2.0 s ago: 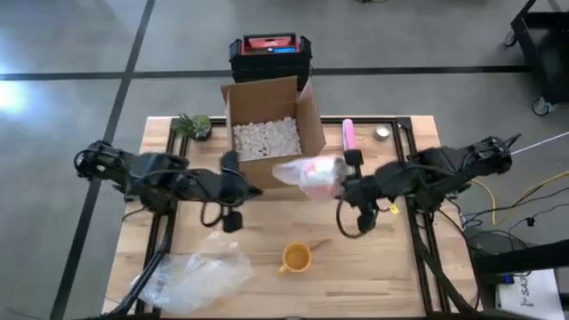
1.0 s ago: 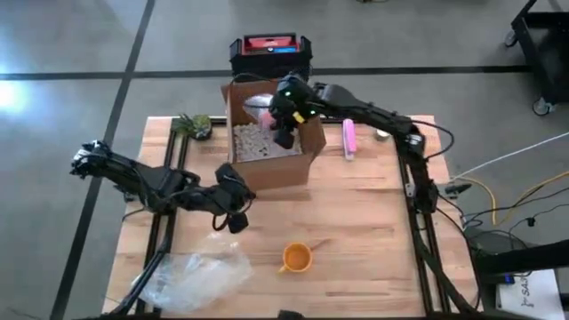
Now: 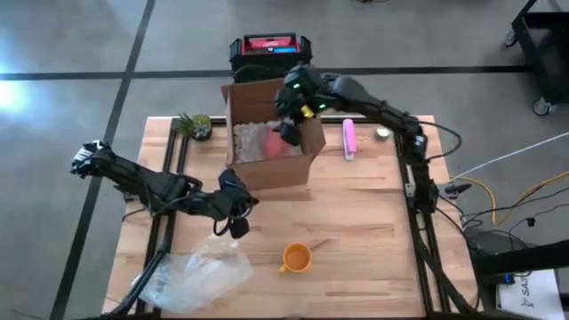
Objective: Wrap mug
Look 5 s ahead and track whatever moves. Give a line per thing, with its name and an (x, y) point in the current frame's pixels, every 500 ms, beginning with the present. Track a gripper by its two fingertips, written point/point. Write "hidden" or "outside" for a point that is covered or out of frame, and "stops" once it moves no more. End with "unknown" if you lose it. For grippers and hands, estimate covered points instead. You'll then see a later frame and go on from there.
clear bubble wrap sheet: (193, 276) (193, 276) (193, 276) (193, 276) (193, 276) (193, 276) (189, 276) (223, 236) (248, 240) (273, 244) (271, 246)
left gripper: (259, 204)/(258, 200) (256, 207)/(254, 204) (248, 230)/(244, 224) (222, 260)/(236, 239) (215, 267)/(230, 250) (220, 268)/(225, 261) (230, 264)/(233, 260) (245, 220)/(244, 217) (264, 227)/(263, 224) (282, 234)/(281, 231) (281, 236)/(280, 234)
right gripper: (275, 110)/(276, 130) (317, 131)/(319, 152) (323, 216)/(330, 234) (322, 219)/(324, 234) (320, 226)/(320, 239) (319, 236)/(319, 246) (318, 236)/(318, 246) (315, 232)/(316, 238) (313, 232)/(314, 238) (312, 231)/(313, 237) (308, 221)/(311, 232)

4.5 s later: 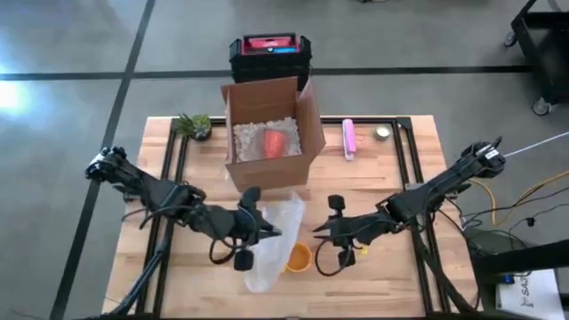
clear bubble wrap sheet: (273, 244) (271, 246) (269, 249) (268, 252) (267, 252) (268, 249) (272, 245) (273, 243) (275, 241) (281, 235) (289, 226)
left gripper: (282, 234)/(281, 231) (281, 236)/(280, 234) (281, 239)/(280, 236) (280, 242)/(279, 239) (280, 241)/(279, 238) (277, 239)/(276, 236) (267, 236)/(266, 233) (256, 230)/(255, 227) (245, 224)/(245, 220) (234, 221)/(234, 218) (223, 221)/(223, 217)
right gripper: (312, 231)/(313, 237) (308, 221)/(311, 232) (304, 210)/(308, 227) (300, 200)/(306, 222) (291, 206)/(297, 228) (298, 213)/(302, 227) (311, 212)/(313, 216) (321, 214)/(322, 218) (330, 216)/(331, 220) (344, 216)/(345, 219) (363, 213)/(363, 217)

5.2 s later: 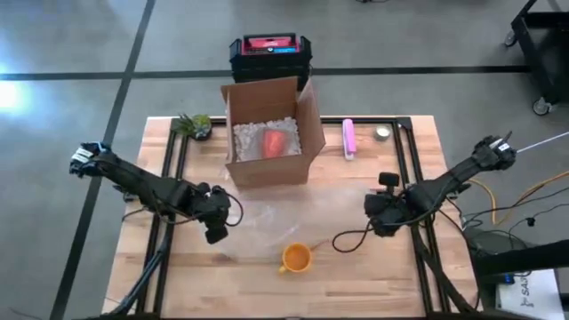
yellow mug: (296, 258) (296, 258) (296, 258) (296, 258) (296, 258) (301, 256) (302, 248) (299, 236) (297, 226) (296, 226) (296, 222)
left gripper: (219, 220)/(219, 217) (221, 229)/(221, 226) (222, 235)/(219, 218) (263, 252)/(261, 236) (279, 264)/(277, 250) (276, 268)/(277, 255) (273, 272)/(275, 258) (271, 277)/(273, 261) stops
right gripper: (370, 212)/(370, 216) (371, 218)/(370, 222) (370, 209)/(366, 225) (329, 225)/(331, 247) (296, 245)/(302, 260) (297, 249)/(300, 257) (298, 242)/(299, 248) (294, 230)/(296, 235) (291, 219)/(293, 225) (290, 217)/(293, 226) (308, 212)/(309, 225)

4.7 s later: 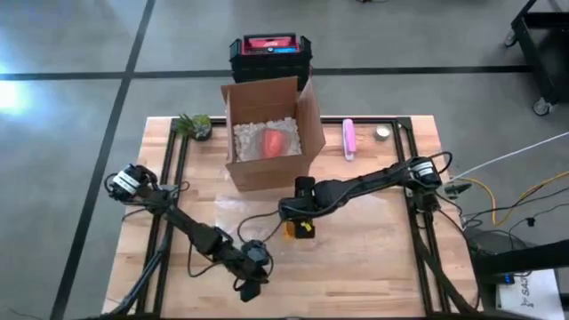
clear bubble wrap sheet: (297, 224) (297, 224) (297, 224) (293, 224) (285, 224) (276, 225) (268, 225) (265, 228) stops
left gripper: (269, 281)/(271, 263) (270, 280)/(271, 263) (270, 279)/(271, 262) (271, 277)/(272, 260) (275, 271)/(273, 255) (283, 252)/(280, 240) (290, 234)/(286, 225) (292, 224)/(287, 215) (293, 220)/(289, 212) stops
right gripper: (289, 212)/(292, 223) (320, 212)/(320, 226) (352, 211)/(349, 228) (357, 218)/(354, 231) (340, 227)/(341, 231) (310, 218)/(311, 222) (284, 212)/(285, 216) (280, 214)/(281, 218) (286, 210)/(287, 216) (297, 202)/(298, 213) (304, 203)/(305, 215)

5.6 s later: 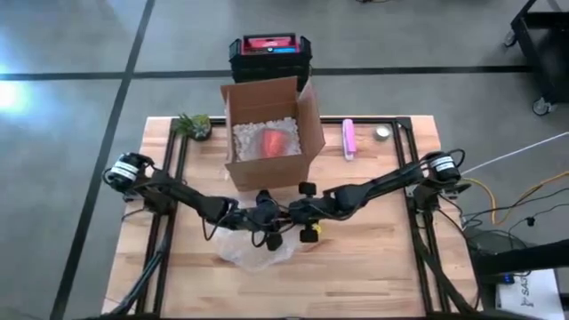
clear bubble wrap sheet: (265, 229) (264, 230) (263, 230) (268, 233) (268, 236) (269, 238) (267, 253) stops
yellow mug: (291, 218) (289, 219) (288, 220) (290, 230) hidden hidden hidden hidden hidden hidden hidden
left gripper: (293, 221)/(291, 214) (289, 222)/(287, 215) (285, 222)/(283, 215) (291, 239)/(291, 228) (288, 238)/(289, 229) (286, 236)/(287, 229) (288, 241)/(289, 232) (293, 238)/(293, 230) (299, 236)/(298, 231) (301, 235)/(300, 230) (303, 234)/(301, 230)
right gripper: (284, 214)/(284, 219) (284, 215)/(285, 219) (285, 215)/(286, 220) (290, 228)/(291, 233) (288, 229)/(288, 234) (285, 230)/(286, 235) (287, 237)/(288, 241) (287, 235)/(288, 240) (288, 232)/(289, 239) (290, 227)/(292, 240) (299, 223)/(303, 236)

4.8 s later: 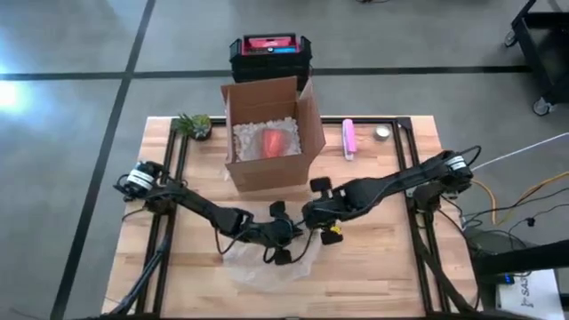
right gripper: (300, 219)/(304, 232) (298, 230)/(301, 243) (293, 236)/(294, 241) (292, 236)/(294, 241) (293, 233)/(296, 241) (296, 234)/(299, 244) (295, 238)/(297, 245) (294, 239)/(296, 244) (294, 239)/(296, 244) (299, 235)/(301, 244) (303, 232)/(306, 244)

